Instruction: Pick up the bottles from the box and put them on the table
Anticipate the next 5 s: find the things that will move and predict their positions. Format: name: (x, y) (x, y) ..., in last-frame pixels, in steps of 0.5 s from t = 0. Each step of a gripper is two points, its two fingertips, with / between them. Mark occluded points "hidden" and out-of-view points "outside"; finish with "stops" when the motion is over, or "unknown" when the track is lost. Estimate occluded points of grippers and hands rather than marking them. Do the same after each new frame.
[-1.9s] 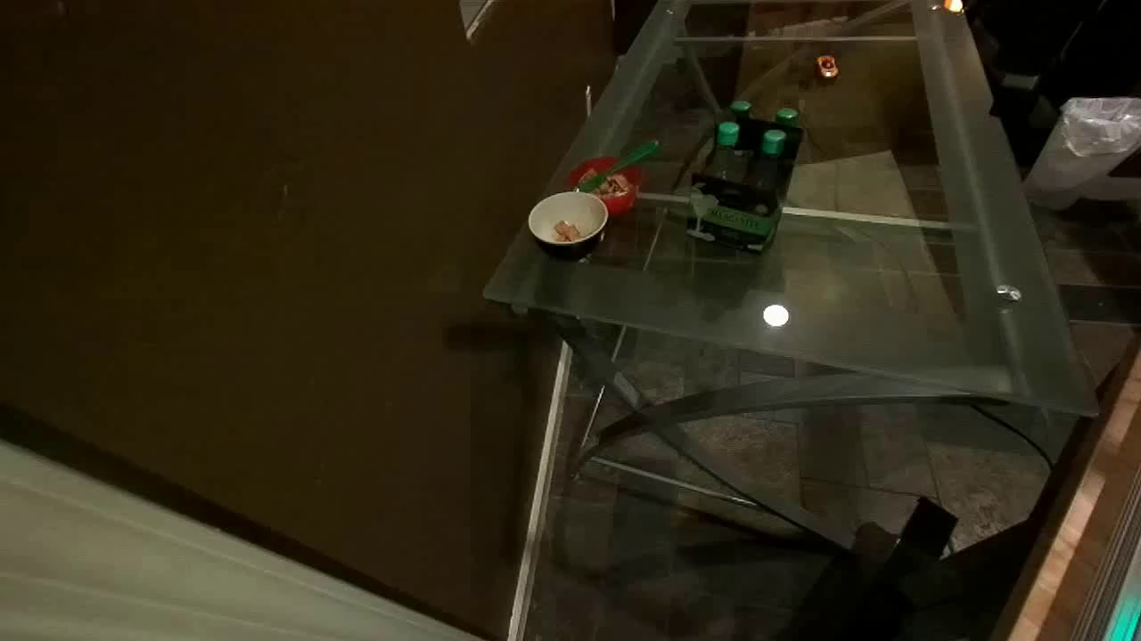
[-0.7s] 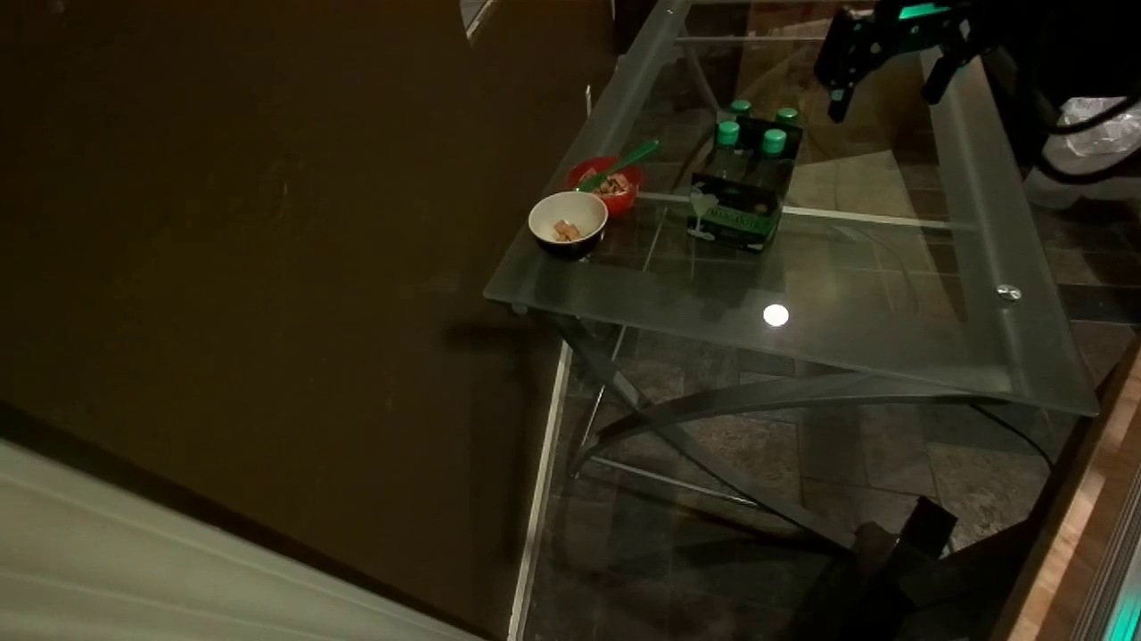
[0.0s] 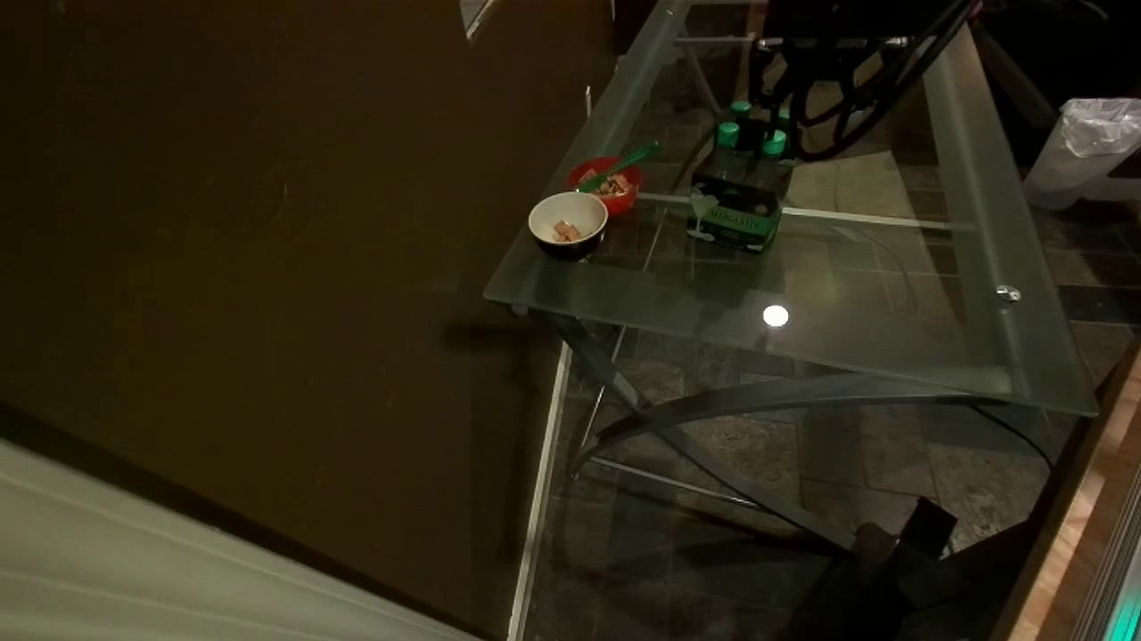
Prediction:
clear bottle with green cap: (759, 191) (759, 191) (758, 191) (761, 190) (765, 189) (810, 145) (856, 101) (907, 83) (925, 89) (907, 102) (880, 118)
gripper: (833, 137)/(772, 134) (804, 139)/(769, 136) (818, 137)/(755, 129) (808, 150)/(758, 144) (793, 151)/(769, 148) (819, 95)/(792, 93) (894, 17)/(860, 17) (961, 1)/(928, 1) (974, 28)/(945, 25) (935, 65)/(912, 60) (898, 86)/(877, 80)

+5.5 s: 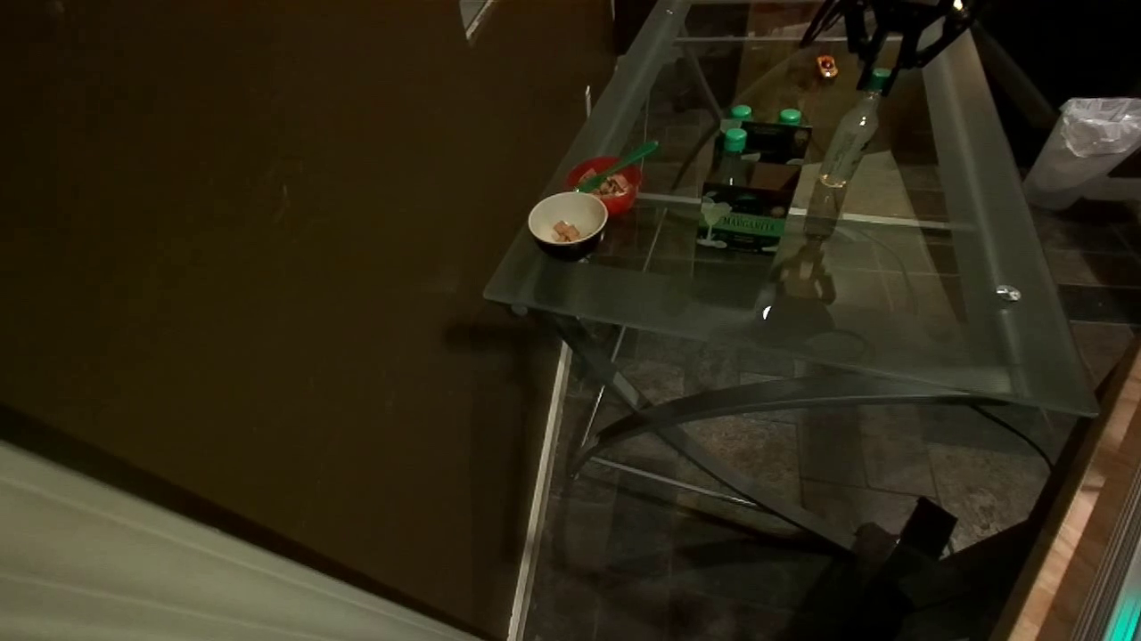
clear bottle with green cap: (776, 169) (776, 169) (776, 169) (776, 169) (776, 169) (776, 169) (777, 169) (779, 158) (793, 114) (826, 75) (846, 52)
gripper: (882, 97)/(861, 92) (877, 96)/(840, 87) (873, 83)/(806, 69) (854, 83)/(786, 74) (834, 100)/(775, 94) (825, 114)/(766, 108) (817, 132)/(769, 129) (800, 128)/(777, 127) (819, 70)/(794, 69) (862, 15)/(833, 15) outside

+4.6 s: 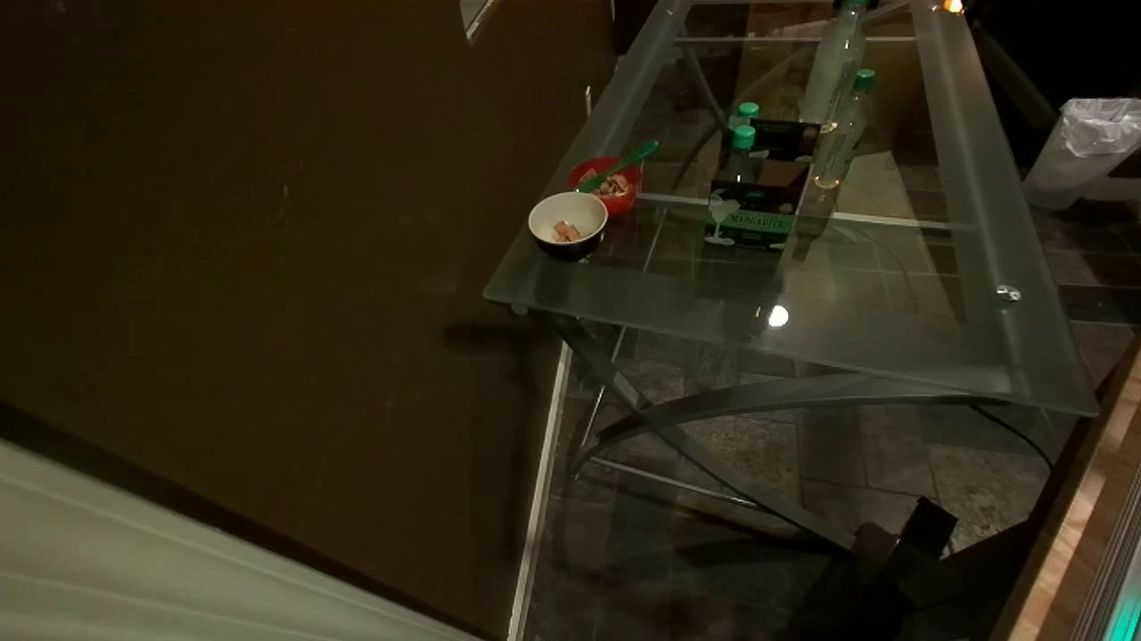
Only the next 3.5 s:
clear bottle with green cap: (833, 68) (847, 51) (837, 67) (819, 96) (813, 122) (811, 139) (808, 145) (806, 148)
gripper: (872, 4)/(843, 4) outside (859, 16)/(834, 11) (845, 61)/(823, 56) (838, 90)/(817, 86) (837, 107)/(815, 103) (838, 109)/(808, 103) (856, 87)/(790, 76)

